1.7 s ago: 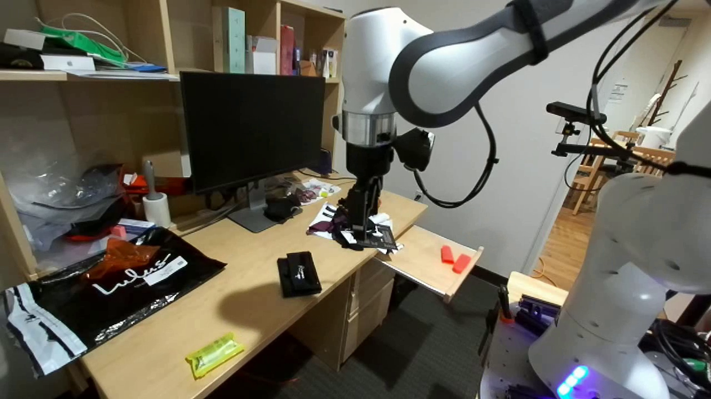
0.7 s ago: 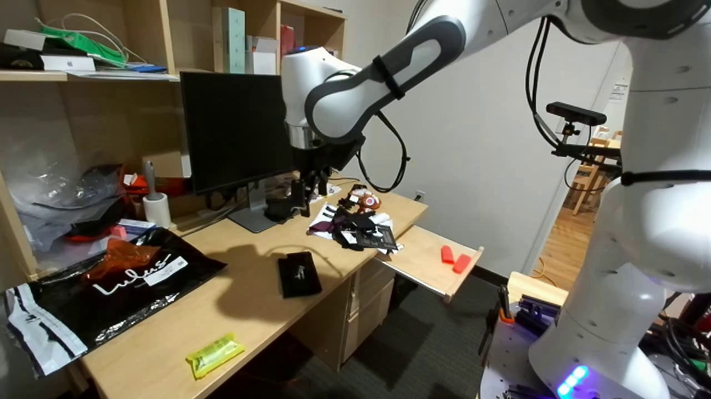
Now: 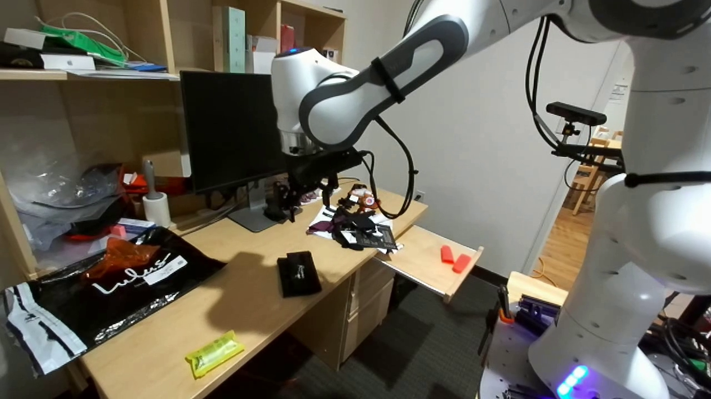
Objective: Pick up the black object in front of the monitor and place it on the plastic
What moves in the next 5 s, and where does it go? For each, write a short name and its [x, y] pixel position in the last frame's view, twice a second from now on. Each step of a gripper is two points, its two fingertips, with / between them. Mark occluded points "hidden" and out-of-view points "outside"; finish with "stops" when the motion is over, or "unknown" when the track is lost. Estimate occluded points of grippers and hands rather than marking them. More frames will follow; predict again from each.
black pouch: [299, 274] [299, 274] [299, 274] [299, 274] [299, 274] [299, 274] [299, 274] [299, 274] [298, 273] [291, 268] [280, 256]
gripper: [325, 205]/[294, 219] [328, 210]/[293, 219] [330, 212]/[295, 222] [337, 217]/[300, 225] [341, 221]/[304, 229] [339, 222]/[302, 229] [334, 238]/[304, 240] [320, 251]/[291, 255] [311, 260]/[283, 262] [306, 262]/[288, 263] [289, 243]/[285, 242]

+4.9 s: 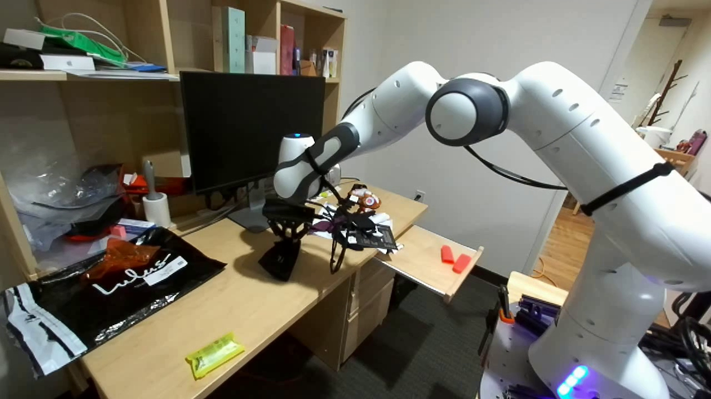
black pouch: [281, 258] [276, 242] [270, 226] [263, 217] [247, 221] [224, 228] [201, 219] [189, 216] [184, 227] [176, 242] [169, 257]
gripper: [292, 247]/[286, 246] [275, 220]/[273, 219] [278, 202]/[276, 201] [275, 192]/[273, 191] [253, 200]/[252, 200] [239, 205]/[237, 204] [200, 191]/[198, 192] [193, 192]/[191, 192] [175, 204]/[172, 205] [177, 237]/[175, 238] [184, 236]/[168, 242]

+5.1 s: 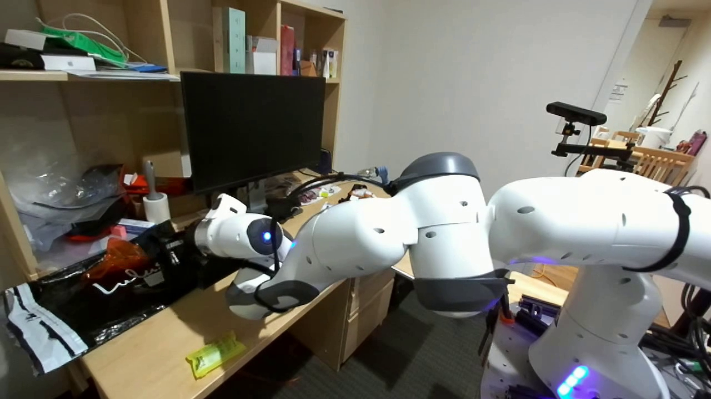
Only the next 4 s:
gripper: [186, 231]/[165, 239] [202, 228]/[168, 238] [208, 228]/[174, 240] [190, 215]/[155, 227] [193, 215]/[158, 228] [227, 231]/[196, 246] [267, 223]/[243, 238] [323, 207]/[303, 219] [356, 205]/[337, 212]

